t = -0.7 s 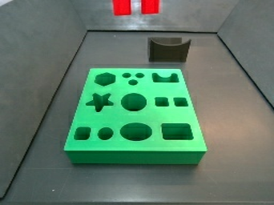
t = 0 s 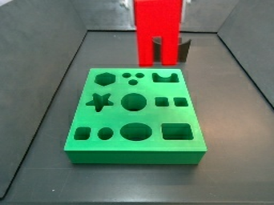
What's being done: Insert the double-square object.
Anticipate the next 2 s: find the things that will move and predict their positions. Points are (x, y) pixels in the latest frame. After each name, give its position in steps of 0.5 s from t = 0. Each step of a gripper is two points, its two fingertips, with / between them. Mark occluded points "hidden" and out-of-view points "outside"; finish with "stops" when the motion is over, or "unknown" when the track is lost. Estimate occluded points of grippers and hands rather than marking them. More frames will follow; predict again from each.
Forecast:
red two-pronged double-square block: (158, 30) (170, 52) (170, 72) (174, 80) (176, 85)
robot gripper: (133, 27)/(183, 23) (148, 54)/(194, 47) (149, 72)/(191, 69) (153, 80)/(195, 77) (155, 85)/(196, 83)

